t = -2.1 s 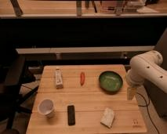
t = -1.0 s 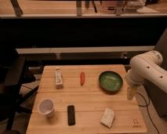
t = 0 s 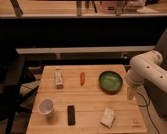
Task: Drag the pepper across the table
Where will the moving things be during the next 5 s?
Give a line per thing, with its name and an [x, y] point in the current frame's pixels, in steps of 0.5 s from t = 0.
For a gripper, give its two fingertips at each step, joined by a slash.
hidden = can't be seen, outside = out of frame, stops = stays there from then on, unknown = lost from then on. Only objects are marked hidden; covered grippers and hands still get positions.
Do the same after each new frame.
robot's right gripper: [129, 96]/[124, 77] [120, 92]/[115, 73] [117, 88]/[110, 71] [112, 85]/[104, 68] [109, 82]/[100, 67] [107, 80]/[97, 65] [106, 78]/[95, 65] [104, 77]/[93, 64] [103, 76]/[91, 64] [102, 76]/[89, 64] [100, 75]/[87, 65]

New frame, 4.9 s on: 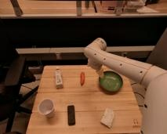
robot's right gripper: [101, 75]/[88, 65] [99, 76]/[86, 67] [97, 76]/[84, 68] [96, 77]/[83, 69] [94, 77]/[81, 70] [92, 78]/[79, 72] [91, 79]/[78, 73] [91, 80]/[78, 74] stops

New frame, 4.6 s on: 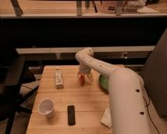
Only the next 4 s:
red chili pepper: [82, 78] [82, 78] [82, 78] [82, 79] [82, 79] [83, 79] [84, 81] [86, 82] [87, 83]
robot's right gripper: [90, 80]/[77, 75] [90, 80]/[77, 75] [90, 80]/[77, 75] [90, 80]/[77, 75] [89, 80]/[77, 76] [88, 80]/[79, 77] [85, 79]/[84, 79] [87, 80]/[86, 80] [88, 81]/[87, 81]

